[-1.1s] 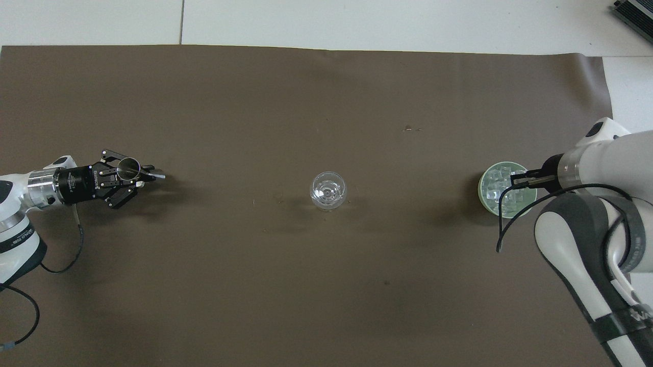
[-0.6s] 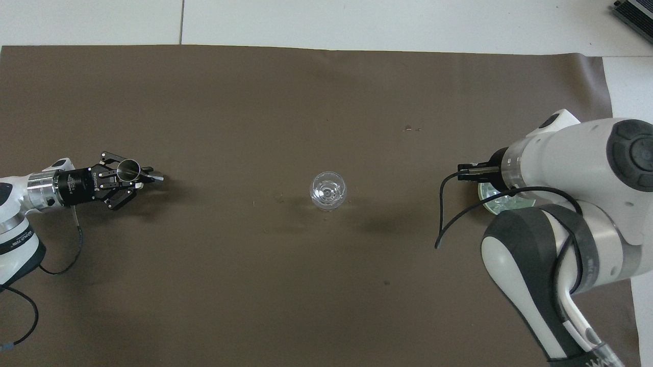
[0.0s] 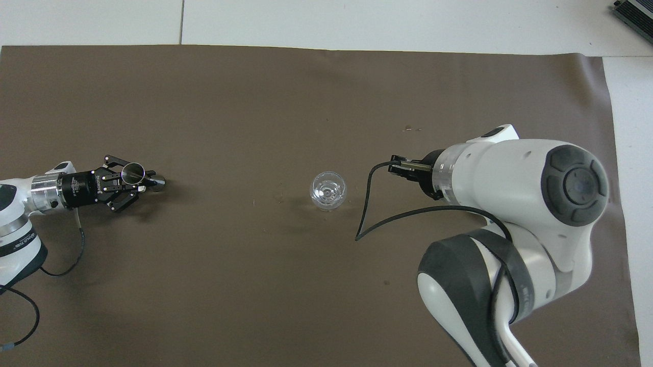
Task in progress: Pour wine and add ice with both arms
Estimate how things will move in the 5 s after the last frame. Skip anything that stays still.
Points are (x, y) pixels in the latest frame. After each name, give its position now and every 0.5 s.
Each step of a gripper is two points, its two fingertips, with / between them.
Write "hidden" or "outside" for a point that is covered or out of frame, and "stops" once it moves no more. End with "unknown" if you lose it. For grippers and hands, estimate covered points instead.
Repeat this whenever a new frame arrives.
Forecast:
robot's left gripper: (153, 173)/(154, 181) (154, 174)/(155, 182) (151, 168)/(154, 190) (146, 163)/(150, 198) (137, 162)/(141, 198) (119, 164)/(122, 201) (105, 163)/(107, 201) (96, 161)/(97, 199) (90, 162)/(87, 201) (95, 157)/(85, 196) (114, 156)/(93, 192)
robot's right gripper: (413, 175)/(403, 172) (361, 183)/(351, 179) (339, 187)/(330, 184) (334, 185)/(324, 181) (333, 184)/(324, 180) (332, 185)/(323, 181) (336, 187)/(319, 180) (340, 188)/(315, 179) (359, 177)/(319, 163) (428, 160)/(382, 147) (487, 161)/(437, 150)

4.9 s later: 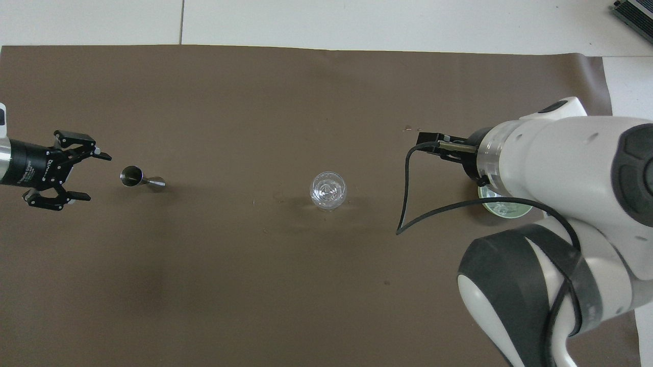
robot's left gripper: (108, 157)/(89, 194) (115, 150)/(86, 184) (116, 139)/(84, 172) (131, 133)/(92, 162) (115, 124)/(69, 145) (83, 127)/(31, 142) (58, 141)/(1, 150) (50, 160)/outside (61, 165)/(1, 167) (53, 166)/outside (53, 167)/outside
robot's right gripper: (476, 159)/(426, 148) (526, 163)/(473, 153) (582, 160)/(527, 152) (624, 163)/(563, 156) (629, 166)/(569, 160) (634, 171)/(575, 164) (627, 180)/(568, 173) (624, 185)/(565, 179) stops

